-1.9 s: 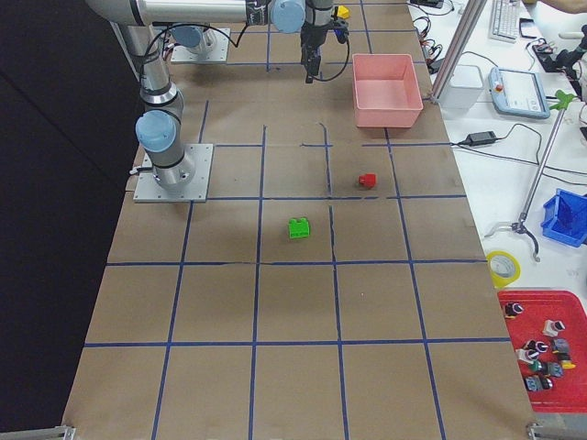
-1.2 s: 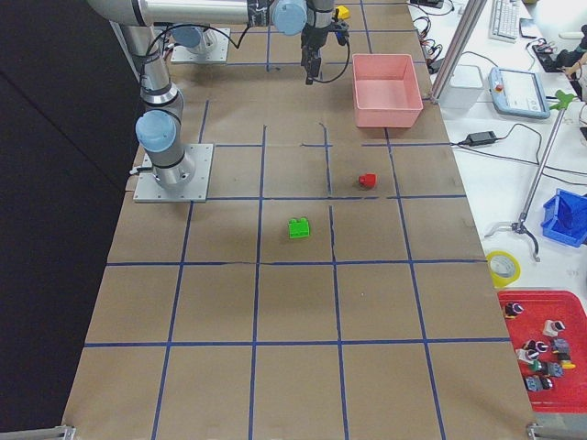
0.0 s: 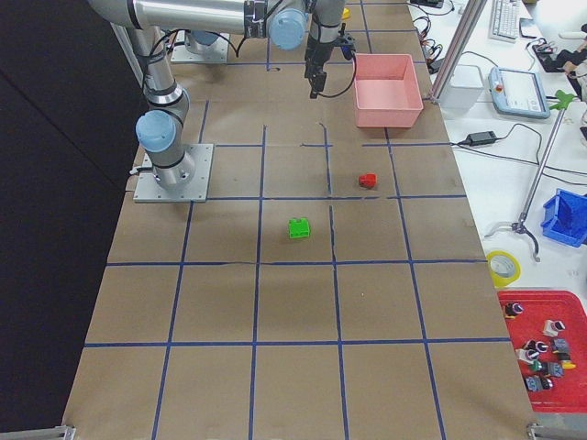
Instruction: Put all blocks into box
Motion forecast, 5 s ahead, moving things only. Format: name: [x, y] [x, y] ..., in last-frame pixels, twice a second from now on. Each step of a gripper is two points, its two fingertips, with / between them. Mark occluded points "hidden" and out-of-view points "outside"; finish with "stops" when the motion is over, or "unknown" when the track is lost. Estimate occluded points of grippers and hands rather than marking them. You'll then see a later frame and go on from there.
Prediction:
green block: [299, 228] [299, 228] [299, 228] [299, 228] [299, 228] [299, 228] [299, 228] [300, 228] [300, 228] [302, 226] [327, 189]
robot's left gripper: outside outside outside outside [311, 4]/[304, 12] [307, 13]/[301, 20] [308, 16]/[302, 24] [306, 19]/[302, 24] [308, 13]/[304, 18] outside outside
robot's right gripper: [308, 79]/[313, 98] [307, 105]/[315, 124] [309, 138]/[318, 160] [306, 166]/[314, 187] [309, 185]/[316, 207] [304, 205]/[309, 228] [300, 216]/[303, 240] [296, 216]/[298, 239] [294, 216]/[297, 239] [297, 222]/[299, 237] [317, 203]/[321, 218]

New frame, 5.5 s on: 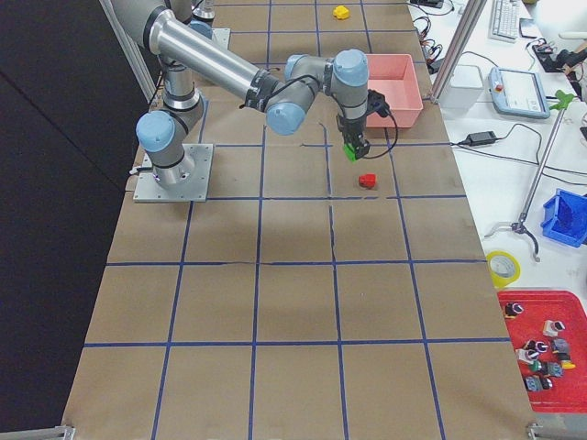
green block: [353, 151] [377, 104] [392, 75] [386, 89] [382, 101] stops
red block: [367, 181] [367, 181] [367, 181] [367, 181] [367, 181] [367, 181] [367, 181] [367, 181] [367, 181] [367, 180] [374, 145]
blue block: hidden hidden hidden hidden hidden hidden hidden [378, 74] [376, 88] stops
robot's left gripper: outside outside/[369, 1] outside/[359, 3] outside/[359, 4] outside/[367, 7] [380, 21]/[384, 29] [384, 57]/[386, 65] [384, 66]/[387, 76] [387, 41]/[392, 54] outside outside
robot's right gripper: [352, 135]/[362, 148] [376, 80]/[389, 89] [379, 67]/[392, 74] [372, 63]/[392, 74] [369, 84]/[387, 99] [363, 127]/[375, 146] [361, 153]/[365, 171] [367, 166]/[370, 184] [367, 172]/[370, 188] [368, 176]/[370, 183] [370, 161]/[372, 169]

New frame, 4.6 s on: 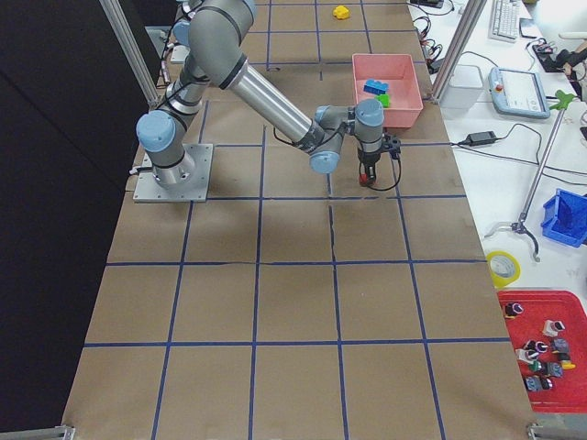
red block: [367, 180] [377, 131] [387, 82] [386, 68] [378, 78] [371, 77] stops
robot's left gripper: outside outside outside outside [354, 7]/[342, 12] [346, 14]/[335, 19] [343, 18]/[334, 22] [346, 13]/[338, 17] outside outside [377, 11]/[380, 17]
robot's right gripper: [369, 175]/[371, 182] [369, 149]/[372, 156] [382, 80]/[387, 87] [394, 53]/[401, 58] [387, 52]/[401, 61] [378, 61]/[394, 75] [351, 65]/[365, 82] [311, 38]/[318, 57] [285, 44]/[290, 62] [286, 52]/[289, 71] [291, 53]/[294, 71]

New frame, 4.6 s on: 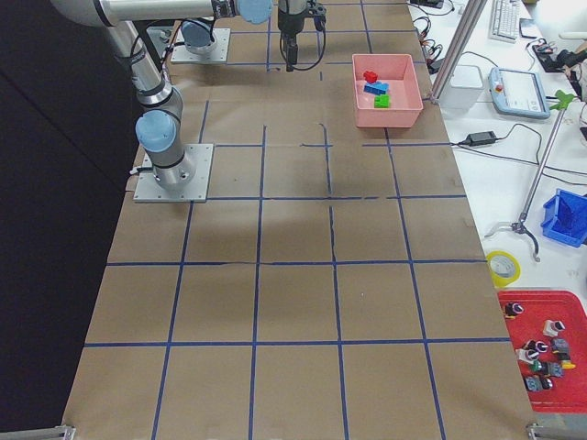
yellow block: hidden [383, 30] [387, 49] [390, 65] [390, 72] [391, 79] stops
robot's left gripper: outside [379, 22]/[383, 28] [388, 57]/[393, 64] [387, 59]/[393, 69] [378, 28]/[383, 40] outside/[353, 8] outside outside stops
robot's right gripper: [287, 53]/[290, 71] [292, 52]/[295, 71] [294, 53]/[297, 71] [298, 52]/[301, 71] [298, 52]/[301, 71] [299, 52]/[302, 71] stops

